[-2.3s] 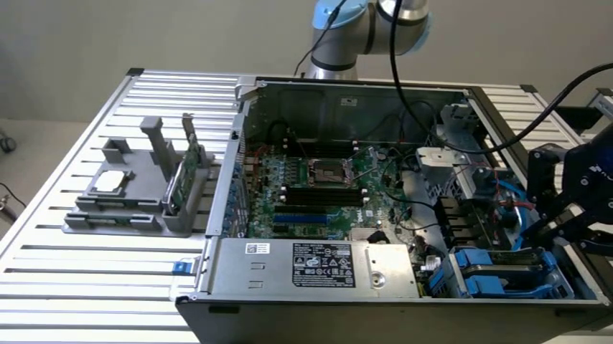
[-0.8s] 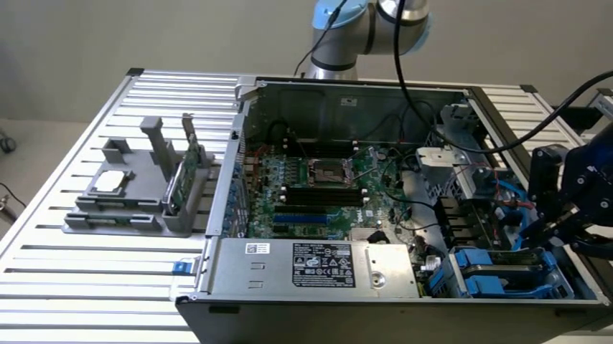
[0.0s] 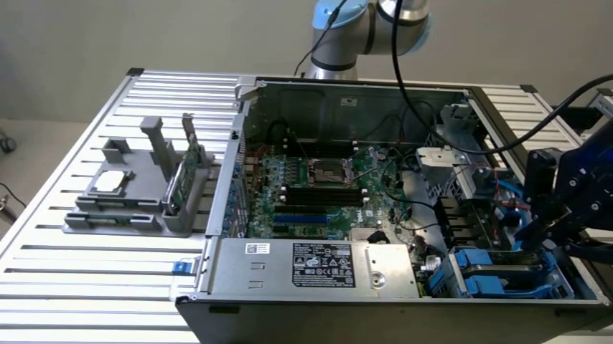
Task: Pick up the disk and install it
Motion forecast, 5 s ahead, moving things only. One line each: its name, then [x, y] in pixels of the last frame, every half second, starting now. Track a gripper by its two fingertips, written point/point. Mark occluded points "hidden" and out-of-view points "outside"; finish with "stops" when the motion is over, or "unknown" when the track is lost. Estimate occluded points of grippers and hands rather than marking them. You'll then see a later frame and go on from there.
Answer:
gripper: [532, 251]/[528, 245] [529, 252]/[525, 246] [526, 253]/[522, 247] [527, 257]/[523, 251] stops

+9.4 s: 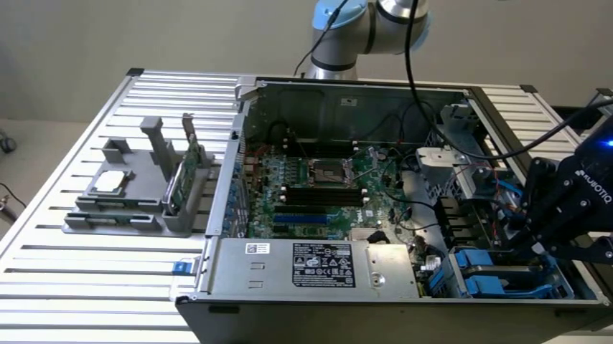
gripper: [523, 261]/[519, 255] [524, 261]/[521, 255] [523, 262]/[520, 256] [523, 262]/[520, 256] [522, 262]/[518, 256] [527, 266]/[518, 249] [539, 257]/[529, 239] [549, 247]/[538, 229] [530, 246]/[519, 227] [519, 244]/[509, 226] [519, 244]/[509, 226]

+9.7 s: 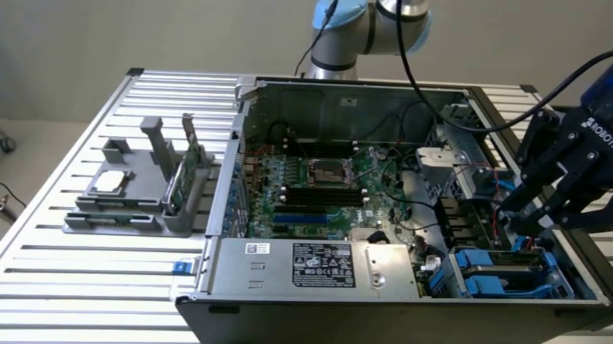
gripper: [529, 241]/[515, 216] [530, 241]/[516, 217] [528, 242]/[514, 218] [527, 241]/[513, 218] [523, 237]/[511, 217] [518, 231]/[512, 221] [516, 228]/[513, 223] [512, 229]/[509, 224] [515, 240]/[512, 234] [516, 246]/[513, 241] [516, 249]/[514, 244]

